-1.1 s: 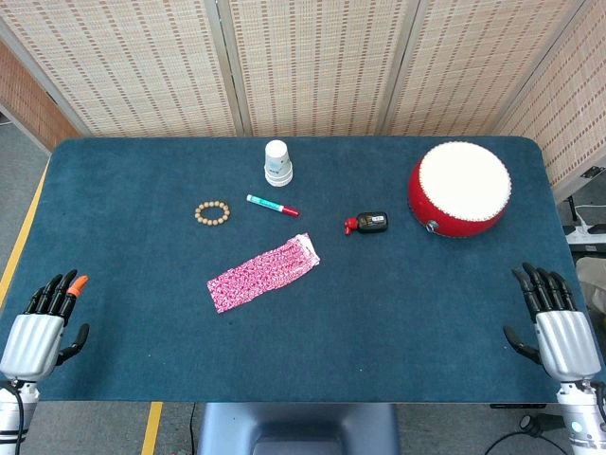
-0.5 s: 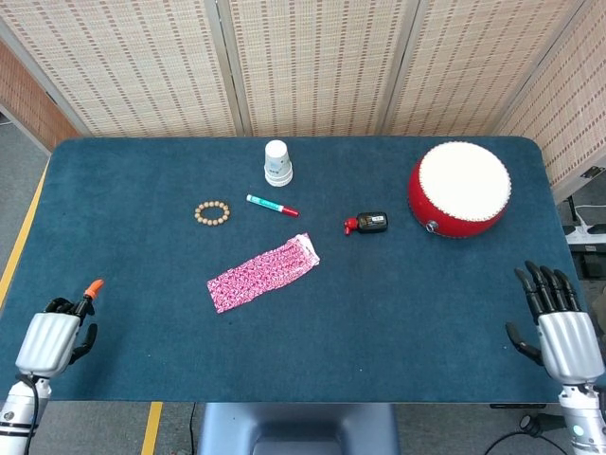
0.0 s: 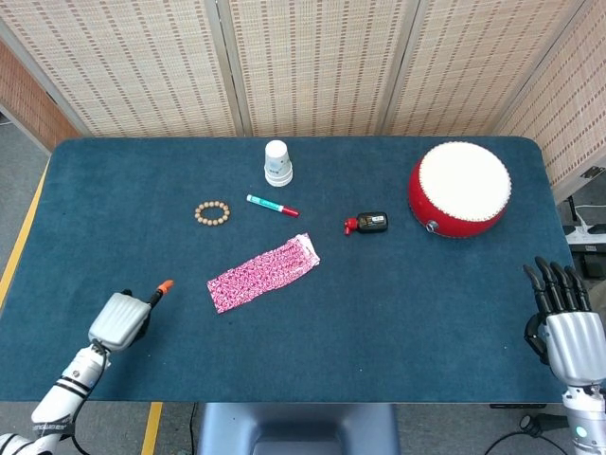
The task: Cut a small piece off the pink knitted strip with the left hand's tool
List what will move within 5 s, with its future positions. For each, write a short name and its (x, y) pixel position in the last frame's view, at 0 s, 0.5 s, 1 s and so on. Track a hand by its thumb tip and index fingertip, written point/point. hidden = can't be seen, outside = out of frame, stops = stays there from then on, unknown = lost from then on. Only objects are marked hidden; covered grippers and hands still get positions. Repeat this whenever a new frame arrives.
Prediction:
pink patterned card: (223, 293) (223, 293) (223, 293) (223, 293) (221, 294) (207, 294) (174, 294) (151, 295) hidden (141, 313) (141, 313)
left robot hand: (149, 315)/(171, 282) (198, 328)/(224, 297) (220, 320)/(243, 293) (214, 317)/(233, 295) (207, 316)/(224, 298) (194, 315)/(208, 298) (165, 313)/(177, 296) (156, 312)/(167, 290) (184, 311)/(198, 286) (208, 312)/(223, 288) (214, 311)/(228, 290)
right robot hand: (538, 316)/(525, 265) (528, 313)/(524, 265) stops

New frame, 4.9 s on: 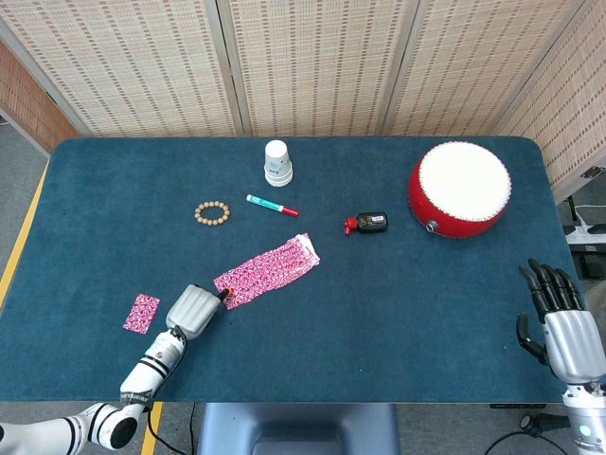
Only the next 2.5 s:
pink patterned card: (230, 290) (222, 286) (197, 282) (163, 282) stops
left robot hand: (216, 311)/(230, 291) (206, 310)/(221, 288) (183, 307)/(195, 285) (151, 302)/(161, 281) (162, 300)/(174, 274) (120, 322)/(132, 286)

